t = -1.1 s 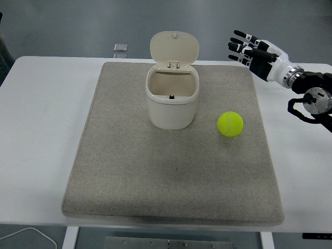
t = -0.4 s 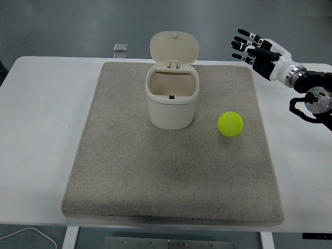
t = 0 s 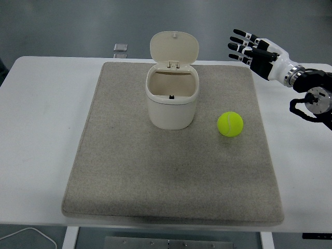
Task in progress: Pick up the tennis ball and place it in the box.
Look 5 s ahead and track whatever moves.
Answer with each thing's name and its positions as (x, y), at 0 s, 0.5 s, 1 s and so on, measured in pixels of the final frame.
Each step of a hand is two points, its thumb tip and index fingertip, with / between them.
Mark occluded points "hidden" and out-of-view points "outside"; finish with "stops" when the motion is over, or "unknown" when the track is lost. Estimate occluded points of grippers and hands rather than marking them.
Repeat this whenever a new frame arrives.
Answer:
black and white robot hand: (229, 46)/(234, 31) (226, 55)/(229, 38) (232, 67)/(232, 46) (233, 85)/(228, 57) (234, 102)/(221, 69) (234, 115)/(216, 82) (237, 122)/(216, 90) (239, 134)/(215, 104) (237, 139)/(214, 110) (238, 140)/(216, 115) (240, 140)/(221, 120)

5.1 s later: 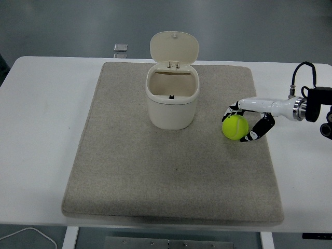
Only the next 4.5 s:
yellow tennis ball: (235, 127) (235, 108) (224, 78) (195, 72) (185, 67) (183, 68) (179, 77) (171, 95) stops
black and white robot hand: (240, 141)/(222, 121) (238, 122)/(221, 101) (226, 96)/(209, 71) (197, 89)/(181, 63) (187, 85)/(171, 59) (186, 85)/(169, 56) (188, 87)/(169, 53) (196, 88)/(177, 55) (215, 70)/(204, 41) (229, 51)/(228, 31)

